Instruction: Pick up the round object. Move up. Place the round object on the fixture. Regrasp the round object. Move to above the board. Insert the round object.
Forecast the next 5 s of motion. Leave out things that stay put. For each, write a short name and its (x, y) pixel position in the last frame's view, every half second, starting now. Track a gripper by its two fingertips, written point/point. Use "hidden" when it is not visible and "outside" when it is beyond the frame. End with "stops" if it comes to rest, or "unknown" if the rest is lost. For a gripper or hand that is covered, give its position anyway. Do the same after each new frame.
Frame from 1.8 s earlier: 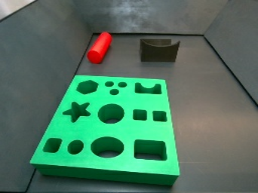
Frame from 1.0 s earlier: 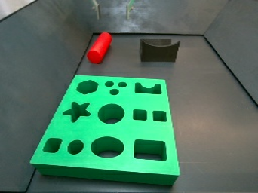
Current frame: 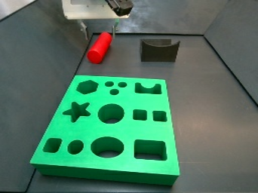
red cylinder: (100, 48) (99, 48) (99, 48) (99, 48) (98, 47) (97, 46) (96, 42) (95, 35) (95, 29) (95, 22) (94, 14)
gripper: (113, 38)/(90, 39) (112, 45)/(89, 45) (111, 48)/(89, 48) (111, 49)/(89, 49) (104, 49)/(94, 49) (105, 47)/(95, 47) (103, 44)/(93, 44) (103, 36)/(92, 36) (103, 31)/(92, 31) (102, 24)/(92, 24) (102, 17)/(91, 17)

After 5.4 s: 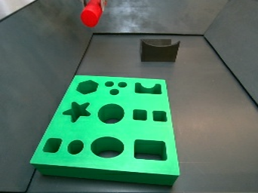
red cylinder: (93, 9) (95, 0) (105, 0) (111, 0) (119, 0) (134, 1) (152, 3) (162, 11) (162, 27) (162, 37) (162, 37)
gripper: (101, 11)/(90, 11) outside outside outside outside outside/(129, 1) (158, 5)/(146, 5) (170, 10)/(158, 10) (167, 35)/(156, 35) (167, 40)/(156, 39) (173, 40)/(152, 39)

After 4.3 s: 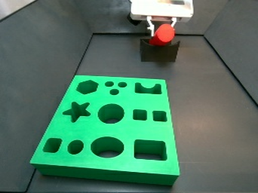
gripper: (167, 40)/(156, 39) (167, 40)/(157, 39) (176, 34)/(151, 33) (181, 13)/(154, 12) outside outside outside outside outside outside outside

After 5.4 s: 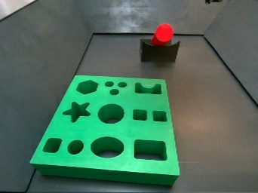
red cylinder: (162, 37) (162, 37) (162, 37) (162, 37) (162, 37) (162, 37) (162, 37) (162, 37) (162, 37) (158, 34) (161, 11)
gripper: outside outside outside outside outside outside (171, 10)/(142, 10) (171, 28)/(144, 28) (170, 42)/(145, 42) (164, 38)/(153, 38) (168, 17)/(155, 17)

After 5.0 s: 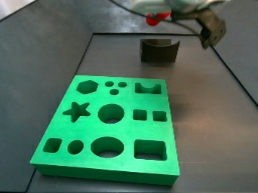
red cylinder: (161, 11) (164, 0) hidden hidden hidden hidden (134, 0) stops
gripper: (168, 17)/(155, 17) outside outside outside outside outside outside outside stops

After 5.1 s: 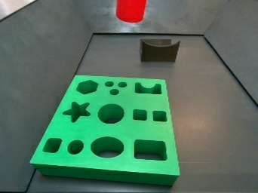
red cylinder: (133, 0) (133, 0) (133, 0) (133, 0) (133, 0) (134, 0) (129, 4) (123, 23) (117, 40) (111, 57) (107, 66)
gripper: outside outside outside outside outside outside outside (136, 13)/(111, 8) (124, 36)/(99, 32) (118, 53)/(93, 50) (121, 67)/(97, 64)

